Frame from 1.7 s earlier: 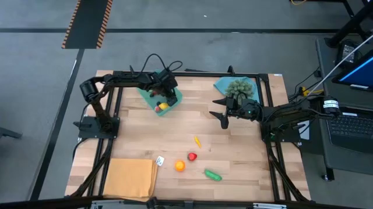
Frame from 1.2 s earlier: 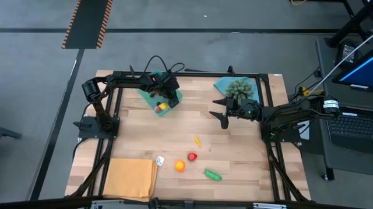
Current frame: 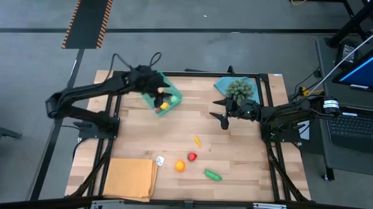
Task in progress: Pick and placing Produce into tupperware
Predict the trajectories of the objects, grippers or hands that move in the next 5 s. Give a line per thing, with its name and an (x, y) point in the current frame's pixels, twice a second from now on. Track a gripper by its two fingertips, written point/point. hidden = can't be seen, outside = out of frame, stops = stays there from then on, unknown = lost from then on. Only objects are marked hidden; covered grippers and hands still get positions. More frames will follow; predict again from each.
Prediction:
yellow chili pepper: (198, 142) (198, 142) (198, 142) (198, 142) (198, 142) (198, 142) (197, 142) (196, 142) (194, 134) (192, 127) (190, 119)
robot's left gripper: (170, 86)/(172, 94) (161, 99)/(162, 108) (162, 113)/(161, 122) (160, 122)/(158, 131) (160, 123)/(158, 132) (160, 123)/(158, 132) (160, 123)/(158, 132) (160, 123)/(158, 132) (160, 123)/(158, 132) (160, 123)/(158, 132) (160, 120)/(158, 129)
robot's right gripper: (210, 113)/(213, 103) (210, 117)/(212, 106) (209, 132)/(209, 121) (209, 136)/(210, 124) (202, 145)/(205, 134) (195, 151)/(199, 141) (196, 148)/(199, 140) (198, 145)/(199, 140) (198, 144)/(199, 141) (196, 136)/(196, 136) (192, 121)/(192, 121)

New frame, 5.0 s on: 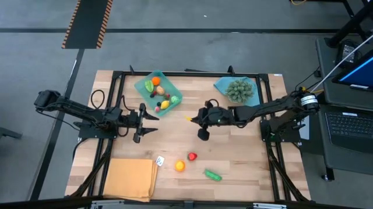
yellow chili pepper: (190, 119) (187, 118) (183, 117) (180, 117) (179, 119) (179, 120) (178, 119) (177, 115) (172, 107) (166, 96) (160, 86)
robot's left gripper: (160, 120)/(158, 129) (161, 113)/(161, 122) (163, 113)/(163, 121) (172, 112)/(172, 121) (180, 114)/(180, 123) (181, 117)/(181, 122) (181, 119)/(181, 120) (181, 115)/(181, 115) (175, 107)/(175, 108) (169, 96)/(170, 96) (162, 85)/(162, 85)
robot's right gripper: (192, 121)/(192, 121) (182, 116)/(182, 116) (180, 117)/(180, 117) (180, 117)/(180, 117) (180, 121)/(180, 121) (180, 121)/(180, 121) (180, 122)/(180, 121) (180, 125)/(180, 115) (179, 120)/(181, 108) (182, 114)/(184, 103) (188, 96)/(195, 88)

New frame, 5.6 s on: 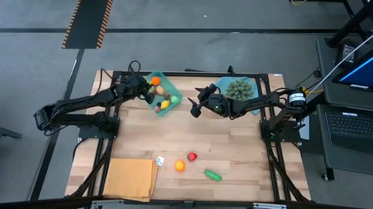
yellow chili pepper: (150, 83) hidden hidden hidden (148, 92) stops
robot's left gripper: (153, 84)/(153, 84) (147, 86)/(147, 86) (147, 84)/(147, 84) (149, 86)/(149, 86) (148, 88)/(148, 88) (146, 87)/(148, 90) (156, 80)/(158, 84) (165, 105)/(165, 109) (164, 132)/(163, 134) (162, 137)/(162, 138) (164, 132)/(161, 142)
robot's right gripper: (188, 98)/(195, 89) (189, 98)/(195, 89) (188, 100)/(194, 90) (188, 100)/(194, 90) (188, 100)/(194, 90) (188, 100)/(194, 90) (190, 99)/(194, 88) (201, 120)/(200, 107) (216, 131)/(213, 119) stops

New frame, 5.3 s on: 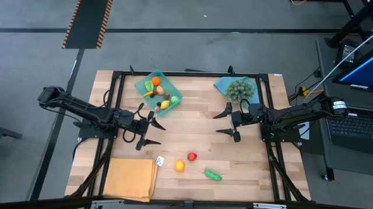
robot's left gripper: (165, 131)/(161, 143) (173, 143)/(170, 156) (177, 160)/(174, 174) (180, 172)/(178, 186) (182, 166)/(180, 180) (184, 160)/(182, 175) (182, 160)/(181, 175) (179, 159)/(179, 173) (181, 158)/(181, 171) stops
robot's right gripper: (216, 131)/(213, 119) (216, 131)/(213, 119) (217, 137)/(214, 125) (221, 148)/(216, 136) (224, 153)/(217, 141) (224, 154)/(218, 141) (224, 154)/(218, 142) (227, 158)/(220, 146) stops

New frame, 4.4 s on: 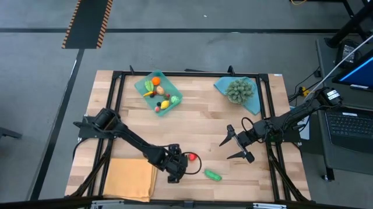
orange fruit: hidden hidden hidden hidden (176, 155) (173, 151) (168, 148) (165, 141) (166, 126) (164, 104) (161, 91)
robot's left gripper: (182, 157)/(182, 170) (181, 158)/(181, 171) (181, 160)/(181, 169) (180, 160)/(180, 169) (179, 154)/(178, 164) (176, 145)/(176, 156) (173, 144)/(173, 154) (170, 138)/(169, 149) (170, 123)/(171, 133) (167, 97)/(172, 105) (160, 84)/(167, 90)
robot's right gripper: (227, 159)/(220, 147) (227, 159)/(220, 147) (227, 159)/(220, 147) (227, 159)/(220, 147) (227, 159)/(220, 147) (227, 159)/(220, 147) (227, 159)/(220, 147) (227, 159)/(220, 147) (222, 150)/(217, 137) (219, 145)/(216, 132) (216, 135)/(214, 122)

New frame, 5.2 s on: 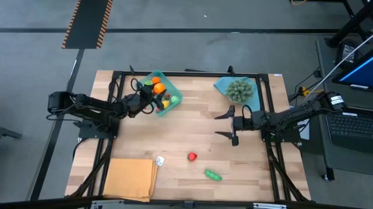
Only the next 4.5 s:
orange fruit: (159, 88) (158, 87) (157, 84) (155, 80) (156, 80) (160, 82) (161, 82) (162, 85) stops
robot's left gripper: (160, 83)/(166, 89) (158, 82)/(165, 88) (158, 81)/(164, 87) (155, 77)/(160, 83) (155, 78)/(160, 84) (161, 80)/(166, 86) stops

